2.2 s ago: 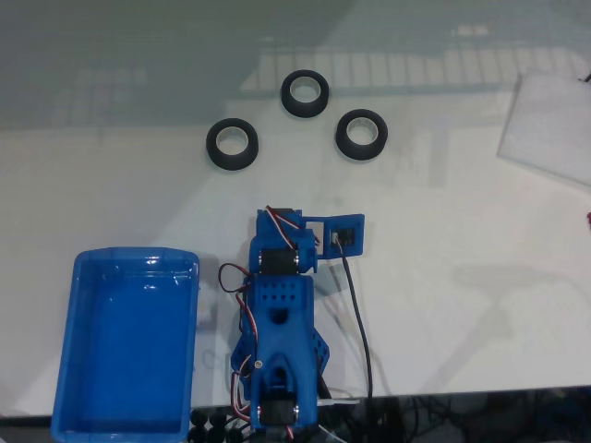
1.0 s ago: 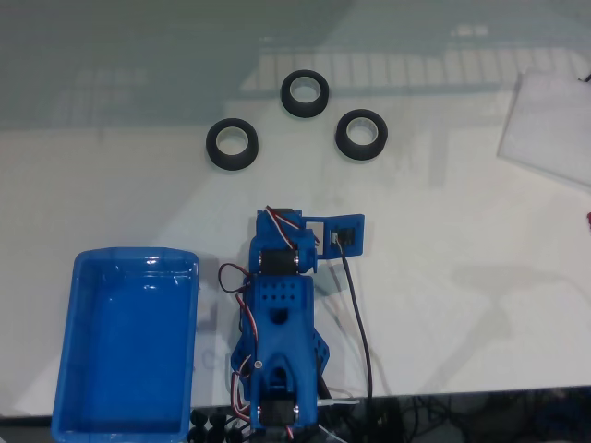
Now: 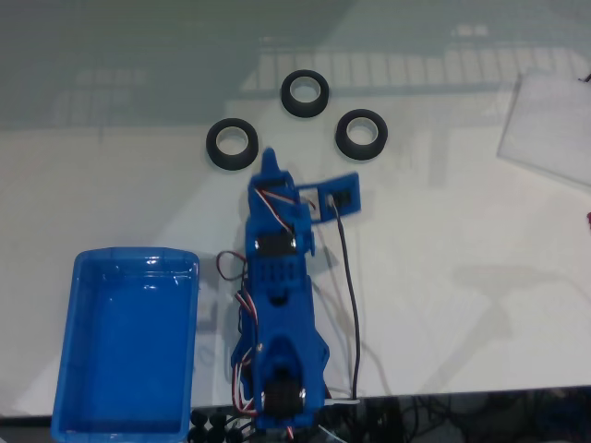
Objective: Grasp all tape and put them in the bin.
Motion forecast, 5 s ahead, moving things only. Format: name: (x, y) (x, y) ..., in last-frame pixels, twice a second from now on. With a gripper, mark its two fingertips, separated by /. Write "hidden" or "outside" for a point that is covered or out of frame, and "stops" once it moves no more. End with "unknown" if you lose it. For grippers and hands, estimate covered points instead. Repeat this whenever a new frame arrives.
black tape roll: (232, 144) (232, 144) (232, 144) (232, 144) (236, 152) (207, 192) (170, 239) (133, 287) (131, 312) (129, 317) (125, 320)
gripper: (273, 182)/(272, 155) (237, 156)/(225, 126) (245, 168)/(232, 137) (250, 177)/(237, 148) (246, 176)/(243, 166) (231, 159)/(229, 154) (155, 234)/(149, 231) (156, 296)/(149, 295) (154, 300)/(119, 298) (165, 230)/(125, 205) (268, 111)/(267, 63)

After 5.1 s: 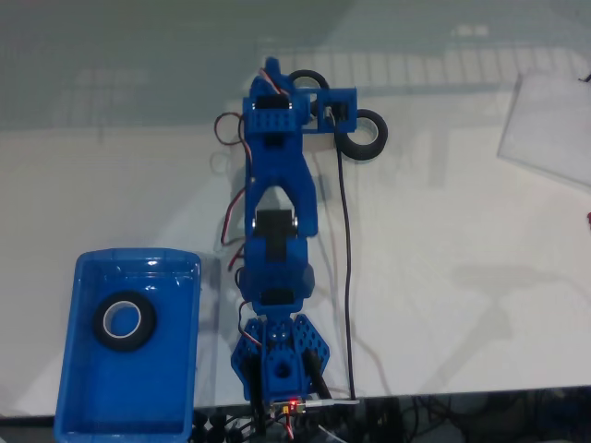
black tape roll: (305, 93) hidden hidden hidden hidden hidden hidden (120, 296) (142, 339) (159, 349) (159, 354)
gripper: (273, 114)/(278, 67) (300, 116)/(314, 79) (301, 114)/(310, 83) (297, 123)/(303, 101) (295, 121)/(297, 117) (258, 124)/(258, 120) (166, 201)/(161, 199) (145, 291)/(139, 292) (151, 320)/(144, 323) (148, 315)/(91, 339) (166, 186)/(124, 143)

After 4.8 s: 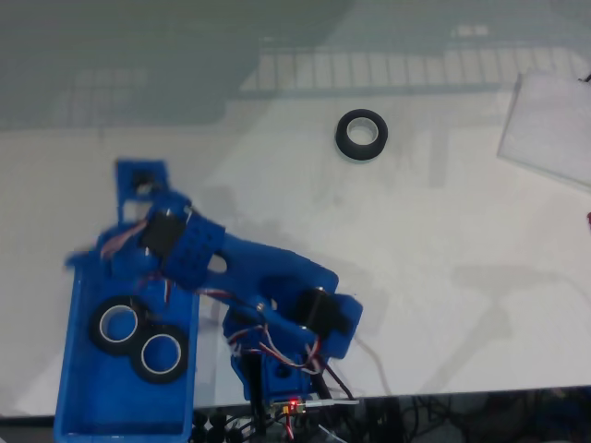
black tape roll: (361, 135) (361, 135) (361, 135) (361, 135) (361, 135) (361, 135) (359, 129) (356, 121) hidden (108, 224) (114, 292)
gripper: (138, 265)/(76, 260) (255, 149)/(258, 97) (317, 142)/(339, 106) (329, 151)/(352, 123) (338, 156)/(361, 133) (338, 159)/(354, 144) (338, 157)/(342, 154) (344, 131)/(347, 127) (229, 115)/(227, 109) (136, 227)/(129, 225) (133, 311)/(126, 313)

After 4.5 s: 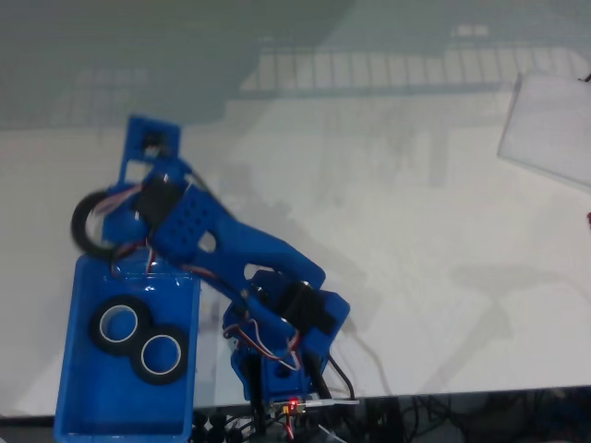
black tape roll: (108, 224) (114, 292) (116, 348) (112, 386) (107, 402) (106, 404) (111, 408) (117, 412) (127, 417) (135, 420) (135, 420)
gripper: (136, 227)/(129, 225) (133, 311)/(126, 313) (142, 320)/(135, 323) (135, 320)/(86, 337) (134, 286)/(84, 291) (221, 140)/(216, 113) (277, 174)/(277, 174) (285, 195)/(285, 195) (286, 210)/(286, 210) stops

